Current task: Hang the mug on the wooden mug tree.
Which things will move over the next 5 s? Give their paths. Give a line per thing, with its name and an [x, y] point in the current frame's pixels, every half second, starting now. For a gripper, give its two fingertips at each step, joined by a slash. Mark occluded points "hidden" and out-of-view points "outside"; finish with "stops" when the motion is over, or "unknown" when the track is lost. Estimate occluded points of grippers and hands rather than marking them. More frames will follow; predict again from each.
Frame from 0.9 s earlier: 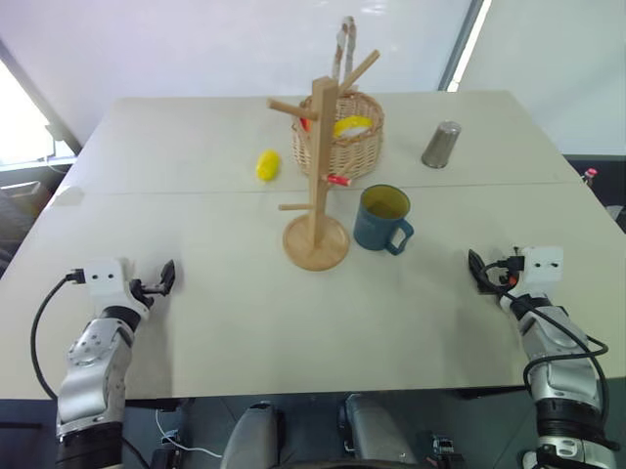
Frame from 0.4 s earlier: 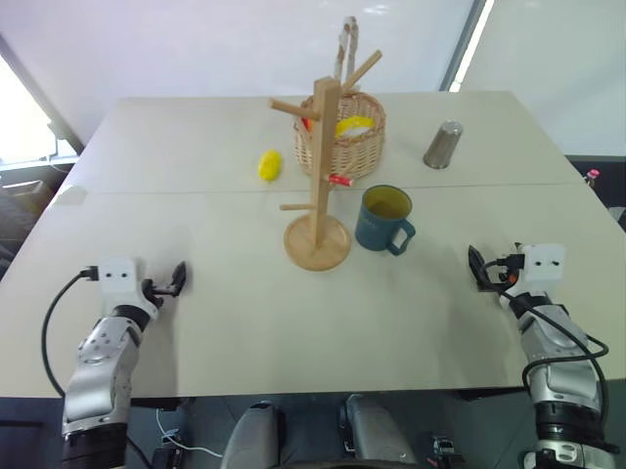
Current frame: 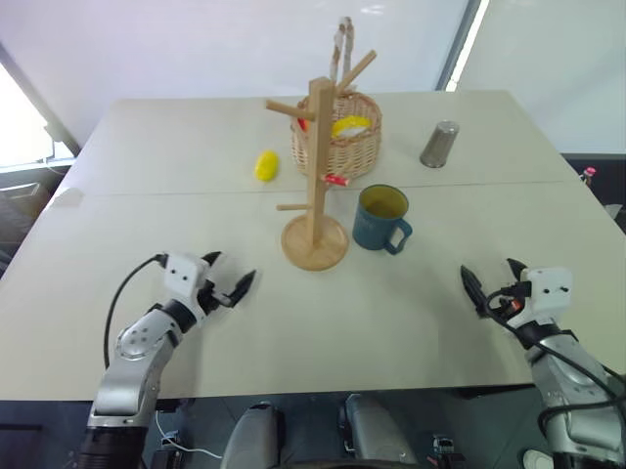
blue mug with green interior: [382, 218] [382, 218] [382, 218] [383, 218] [385, 221] [383, 234] [362, 227] [340, 221] [323, 213] [328, 211] [332, 215]
left gripper: [256, 270]/[221, 251] [303, 309]/[284, 269] [312, 308]/[291, 266] [316, 295]/[293, 252] [316, 291]/[294, 249] [312, 285]/[289, 243] [304, 267]/[279, 225] [296, 249]/[270, 207] [293, 239]/[266, 198] [274, 230]/[243, 199] [242, 223]/[205, 206]
right gripper: [461, 265]/[507, 258] [390, 257]/[434, 245] [390, 243]/[435, 238] [396, 234]/[429, 231] [408, 230]/[418, 227] [409, 226]/[417, 222] [386, 209]/[392, 204] [362, 192]/[368, 185] [343, 180]/[348, 173] [369, 181]/[390, 167] [410, 206]/[443, 191]

